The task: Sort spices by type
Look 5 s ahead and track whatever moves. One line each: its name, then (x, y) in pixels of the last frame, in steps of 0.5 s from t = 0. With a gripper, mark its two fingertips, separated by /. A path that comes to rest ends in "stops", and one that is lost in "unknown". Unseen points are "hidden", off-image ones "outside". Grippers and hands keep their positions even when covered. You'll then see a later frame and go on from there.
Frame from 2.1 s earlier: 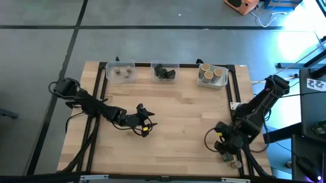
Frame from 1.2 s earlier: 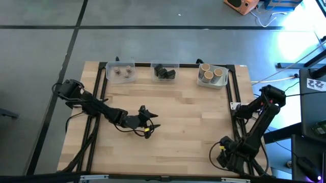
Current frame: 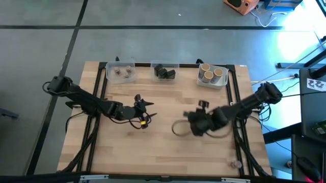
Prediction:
robot's left gripper: (155, 105)/(157, 114) (149, 98)/(152, 106) (149, 96)/(152, 104) (149, 96)/(153, 104) (149, 97)/(153, 105) (149, 97)/(153, 105) (151, 100)/(155, 108) (156, 104)/(158, 113) stops
robot's right gripper: (193, 119)/(194, 114) (182, 79)/(183, 75) (179, 66)/(180, 62) (175, 68)/(176, 64) (174, 70)/(176, 64) (180, 82)/(183, 72) (196, 119)/(196, 108) (215, 148)/(217, 137) (230, 166)/(231, 154) (237, 170)/(237, 159) (238, 171)/(238, 160)

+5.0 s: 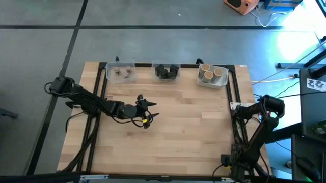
robot's left gripper: (157, 105)/(159, 113) (157, 105)/(159, 113) (152, 108)/(154, 116) (149, 113)/(152, 121) (151, 109)/(153, 117) (153, 107)/(155, 115) (154, 107)/(157, 115) (162, 108)/(163, 117) (179, 102)/(181, 110) (189, 100)/(191, 108) (189, 101)/(190, 107)
robot's right gripper: (238, 172)/(238, 161) (231, 168)/(232, 162) (204, 144)/(205, 138) (184, 115)/(185, 109) (182, 104)/(184, 99) (188, 109)/(191, 103) (189, 109)/(192, 102) (196, 111)/(198, 102) (197, 116)/(200, 109) stops

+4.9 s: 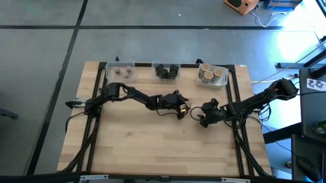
small clear jar of pink spice: (187, 107) (186, 106) (171, 95) hidden hidden hidden hidden hidden hidden (117, 77) (117, 77)
robot's left gripper: (189, 101)/(190, 108) (189, 102)/(190, 107) (176, 93)/(178, 98) (136, 75)/(140, 78) (120, 70)/(124, 71) (113, 72)/(118, 72) (115, 73)/(120, 74) (114, 73)/(121, 74) (126, 69)/(132, 73) (142, 93)/(142, 95) (137, 98)/(137, 98)
robot's right gripper: (197, 115)/(201, 108) (197, 115)/(201, 108) (198, 115)/(202, 108) (196, 112)/(201, 106) (196, 112)/(200, 106) (196, 112)/(200, 105) (196, 112)/(200, 105) (196, 112)/(200, 105) (194, 113)/(198, 107) (189, 113)/(190, 108) (198, 107)/(198, 106)

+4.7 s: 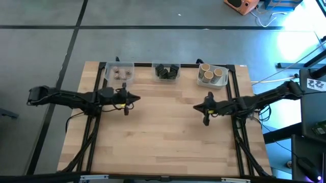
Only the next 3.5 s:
robot's left gripper: (141, 98)/(141, 98) (136, 100)/(136, 100) (135, 97)/(135, 97) (131, 96)/(131, 96) stops
robot's right gripper: (193, 108)/(193, 107) (201, 108)/(201, 108) (204, 109)/(204, 109) (205, 107)/(205, 107) (206, 115)/(206, 114) stops

